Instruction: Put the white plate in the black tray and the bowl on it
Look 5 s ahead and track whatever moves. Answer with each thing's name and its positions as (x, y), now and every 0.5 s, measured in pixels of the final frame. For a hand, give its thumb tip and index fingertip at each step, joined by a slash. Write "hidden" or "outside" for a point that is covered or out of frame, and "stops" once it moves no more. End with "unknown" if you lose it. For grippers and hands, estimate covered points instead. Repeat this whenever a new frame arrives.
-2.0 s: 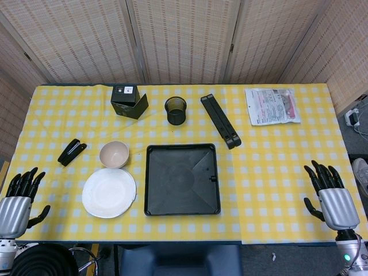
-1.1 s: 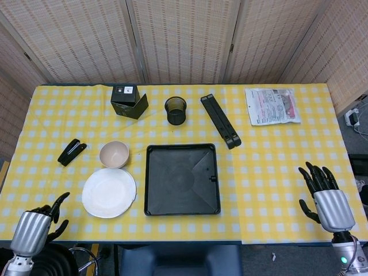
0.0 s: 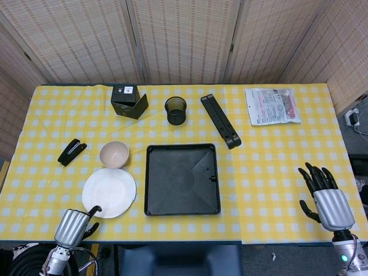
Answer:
white plate: (109, 193) (109, 193) (109, 193) (108, 191) (96, 188) (105, 184) (140, 181) (167, 179) (180, 177) (183, 177) (184, 179)
left robot hand: (98, 223)/(101, 210) (103, 221)/(105, 210) (103, 218)/(105, 208) (99, 214)/(100, 208) (86, 212)/(86, 206) (93, 212)/(94, 204) (126, 207)/(129, 196) (152, 200)/(156, 190) (165, 195)/(171, 186) (171, 194)/(176, 184) (174, 204)/(187, 178)
right robot hand: (301, 201)/(298, 168) (301, 200)/(299, 168) (302, 200)/(300, 168) (302, 201)/(299, 168) (299, 202)/(296, 170) (299, 203)/(296, 171) (301, 203)/(298, 171) (308, 203)/(307, 171) (315, 202)/(315, 169) (316, 202)/(317, 168) (317, 202)/(318, 169)

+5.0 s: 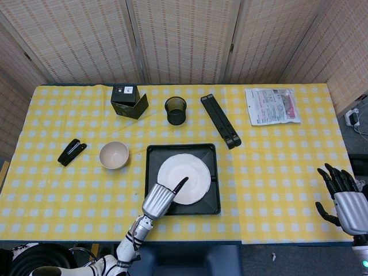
beige bowl: (114, 155) (114, 155) (114, 155) (114, 155) (113, 154) (113, 153) (117, 152) (131, 159) (160, 169) (179, 174) (187, 176)
left robot hand: (174, 204)/(187, 178) (155, 197)/(166, 169) (134, 179)/(138, 165) (124, 170)/(127, 160) (116, 168)/(118, 159) (114, 168)/(115, 163) (116, 167)/(115, 164) (127, 175)/(127, 171) (151, 186)/(155, 180) (171, 190)/(175, 181) (178, 189)/(184, 180)
right robot hand: (317, 202)/(318, 169) (318, 204)/(319, 170) (315, 205)/(315, 171) (313, 204)/(312, 171) (312, 204)/(311, 171) (310, 204)/(309, 171) (309, 204)/(307, 171) (308, 206)/(306, 173) (311, 208)/(309, 174) (325, 210)/(328, 176) (341, 211)/(348, 176)

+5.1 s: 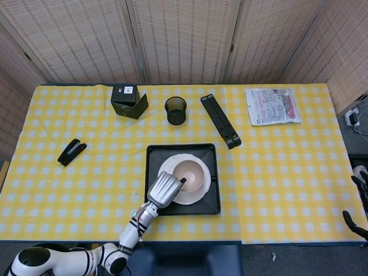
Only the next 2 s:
left robot hand: (179, 189)/(185, 180) (181, 190)/(186, 181) (179, 189)/(191, 169) (130, 180)/(137, 156) (71, 202)/(67, 173)
right robot hand: (344, 212)/(352, 177) (351, 211)/(361, 177) (348, 211)/(357, 177) (331, 212)/(334, 178) (314, 210)/(313, 177)

